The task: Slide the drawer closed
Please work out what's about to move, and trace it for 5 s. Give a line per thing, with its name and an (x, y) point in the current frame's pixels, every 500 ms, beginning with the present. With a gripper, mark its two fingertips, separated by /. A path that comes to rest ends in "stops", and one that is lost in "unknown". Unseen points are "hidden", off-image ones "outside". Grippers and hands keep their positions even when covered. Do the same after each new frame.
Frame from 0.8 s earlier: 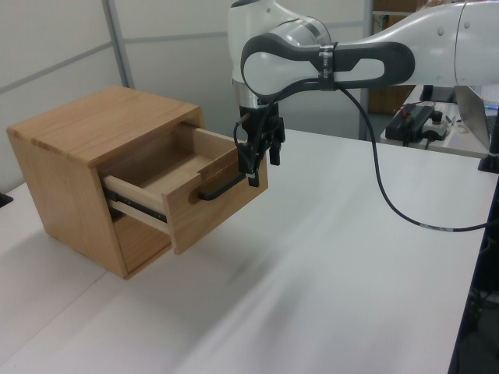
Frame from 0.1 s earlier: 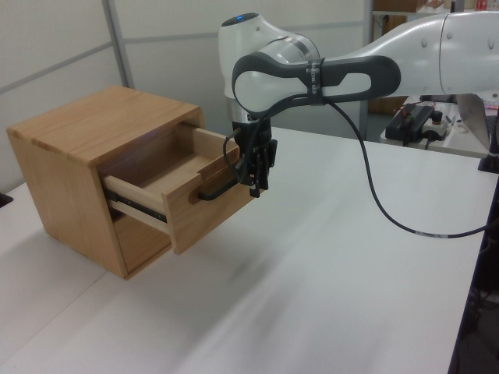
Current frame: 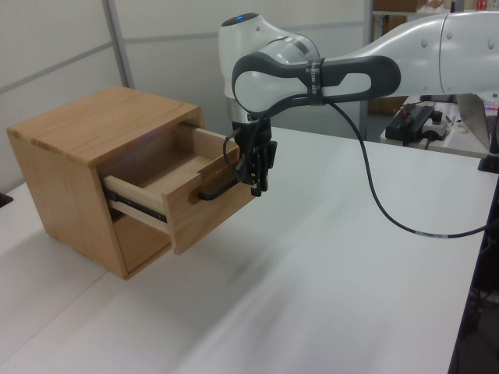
wooden drawer with black handle: (187, 182) (187, 182) (169, 175) (153, 167) (141, 161) stops
black robot gripper: (256, 195)/(263, 189) (256, 204)/(259, 202) (220, 191)/(222, 189) (196, 172)/(199, 169) (177, 156)/(180, 154) (180, 163)/(183, 160) (207, 189)/(210, 186) (256, 186)/(258, 184) (258, 183)/(266, 175) (262, 183)/(278, 165) (263, 178)/(282, 157)

